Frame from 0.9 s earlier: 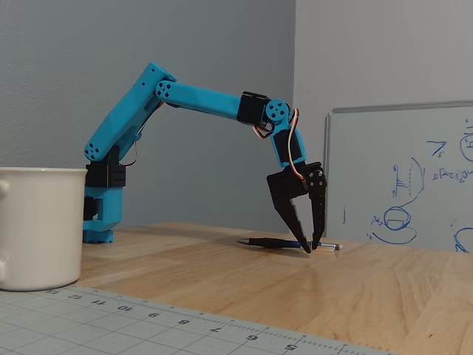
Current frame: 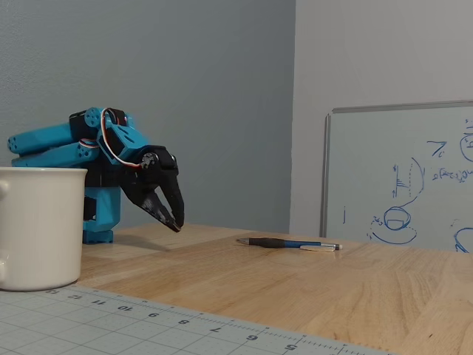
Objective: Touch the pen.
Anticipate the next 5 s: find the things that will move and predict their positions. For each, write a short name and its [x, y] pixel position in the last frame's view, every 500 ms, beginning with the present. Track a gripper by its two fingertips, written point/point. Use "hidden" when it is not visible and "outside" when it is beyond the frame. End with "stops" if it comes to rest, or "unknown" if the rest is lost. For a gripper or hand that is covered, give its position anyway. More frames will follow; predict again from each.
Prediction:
black robot gripper: [177, 232]/[181, 228] [178, 233]/[181, 228] [184, 225]/[187, 220] [198, 204]/[201, 199] [212, 183]/[215, 178] [242, 185]/[245, 180] [258, 205]/[262, 201] [259, 229]/[264, 225] [257, 232]/[262, 229] [254, 236]/[260, 233] [253, 240]/[258, 236]

